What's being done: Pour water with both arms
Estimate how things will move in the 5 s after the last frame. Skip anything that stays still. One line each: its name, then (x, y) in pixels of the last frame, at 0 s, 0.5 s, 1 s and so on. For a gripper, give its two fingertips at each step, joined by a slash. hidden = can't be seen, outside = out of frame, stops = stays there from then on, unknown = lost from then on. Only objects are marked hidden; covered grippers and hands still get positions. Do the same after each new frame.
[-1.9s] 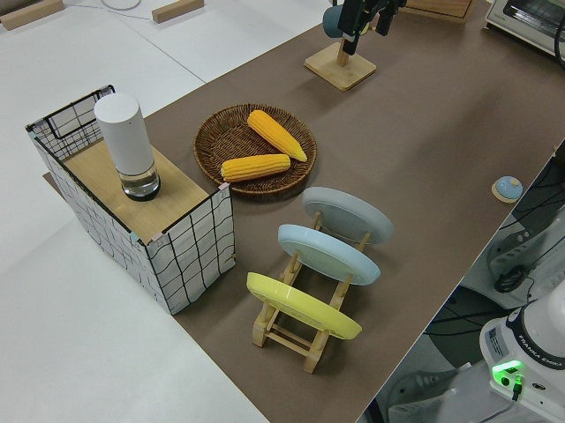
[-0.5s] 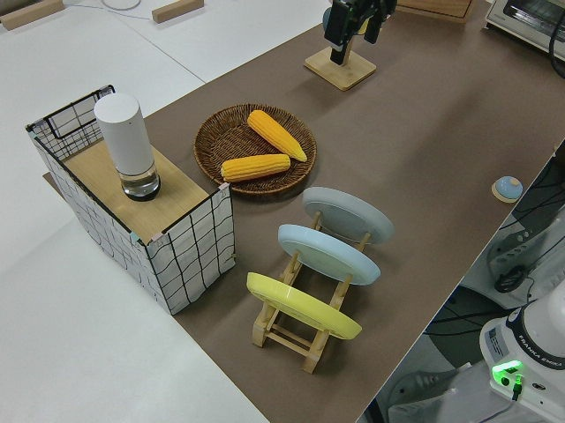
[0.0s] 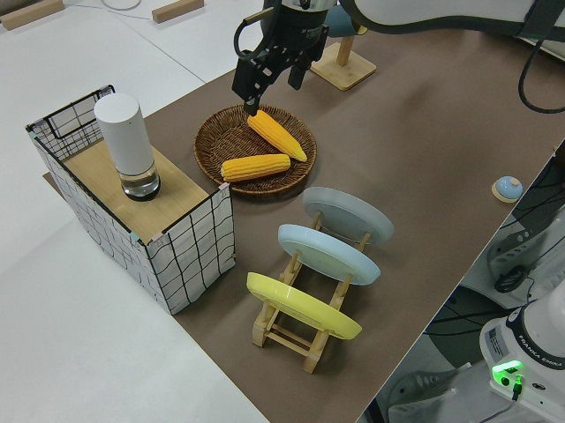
clear bottle with white sleeve: (129, 147) (129, 147) (129, 147) (129, 147) (127, 145) (139, 123) (156, 94) (172, 64) (231, 48) (286, 50) (332, 61)
robot's left gripper: (292, 87)/(252, 111) (225, 123)/(173, 150) (163, 142)/(115, 172) (154, 137)/(109, 163) (139, 134)/(106, 155) (135, 134)/(103, 153) (133, 99)/(102, 121) (169, 52)/(137, 76) (225, 31)/(199, 53) (305, 32)/(286, 51) (367, 53)/(351, 70)
robot's right gripper: outside outside/(418, 2) outside/(385, 8) outside outside outside outside outside outside outside outside

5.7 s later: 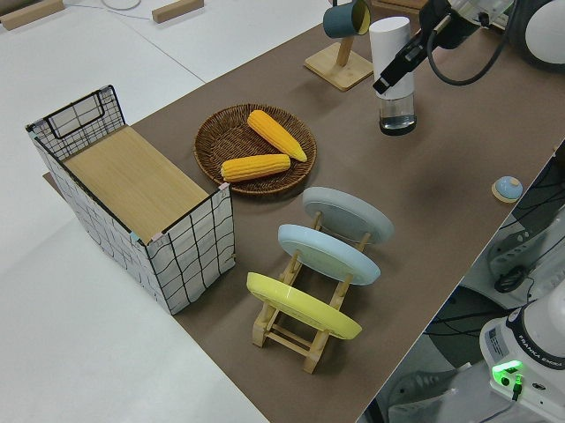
clear bottle with white sleeve: (394, 77) (406, 82) (413, 87) (413, 91) (413, 93) (415, 98) (418, 108) (422, 117) (423, 123) stops
pink mug: hidden hidden (394, 102) (385, 115) (380, 125) stops
robot's left gripper: (396, 74)/(380, 90) (413, 81)/(397, 95) (415, 83)/(398, 98) (415, 89)/(398, 104) (415, 91)/(398, 106) (423, 93)/(406, 107) (435, 106)/(418, 119) (427, 117)/(410, 129) (423, 122)/(406, 133) (425, 126)/(408, 136) (430, 125)/(412, 136)
robot's right gripper: (451, 29)/(451, 30) (425, 78)/(423, 79) (405, 99)/(403, 99) (401, 115)/(399, 116) (405, 110)/(390, 112) (410, 84)/(389, 86) (442, 23)/(421, 25) outside outside outside outside

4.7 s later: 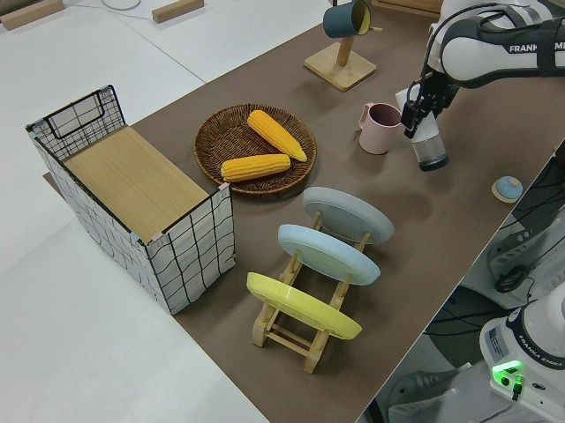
clear bottle with white sleeve: (422, 128) (421, 126) (421, 124) (420, 123) (420, 123) (420, 123) (420, 122) (420, 121) (419, 119) (413, 112) (411, 117)
robot's left gripper: (428, 127)/(411, 137) (429, 122)/(411, 132) (425, 121)/(408, 131) (425, 122)/(407, 132) (424, 122)/(407, 132) (424, 122)/(407, 132) (424, 122)/(407, 132) (424, 121)/(407, 131) (424, 119)/(407, 129) (417, 112)/(400, 122) (415, 117)/(398, 127)

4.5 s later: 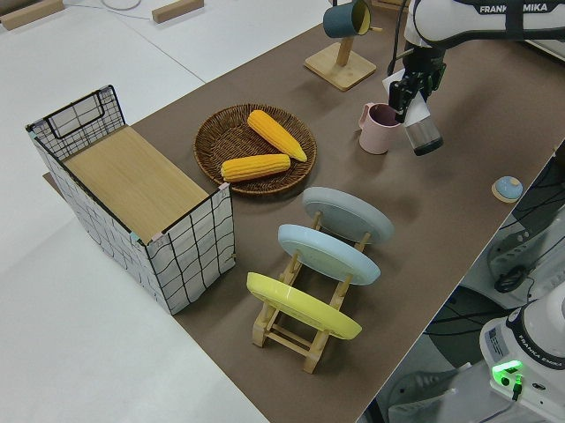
clear bottle with white sleeve: (413, 112) (411, 117) (395, 115) (353, 90) (297, 53) (241, 15) (169, 52) (129, 85) (118, 109) (117, 125) (115, 142)
robot's left gripper: (418, 112)/(400, 122) (415, 117)/(398, 127) (403, 114)/(386, 126) (359, 102)/(343, 117) (305, 38)/(286, 54) outside/(215, 14) (172, 38)/(141, 53) (133, 83)/(100, 103) (123, 110)/(89, 130) (121, 128)/(89, 149) (124, 138)/(93, 158)

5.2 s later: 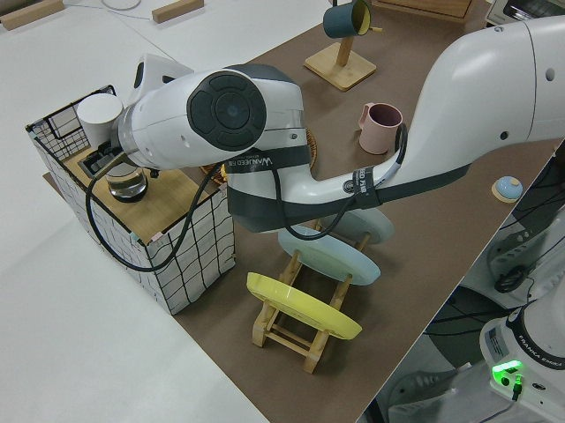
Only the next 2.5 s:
robot's left gripper: (126, 136)/(91, 159) (130, 124)/(81, 154) (147, 124)/(98, 154) (165, 150)/(114, 180) (219, 121)/(171, 151) (296, 60)/(255, 81)

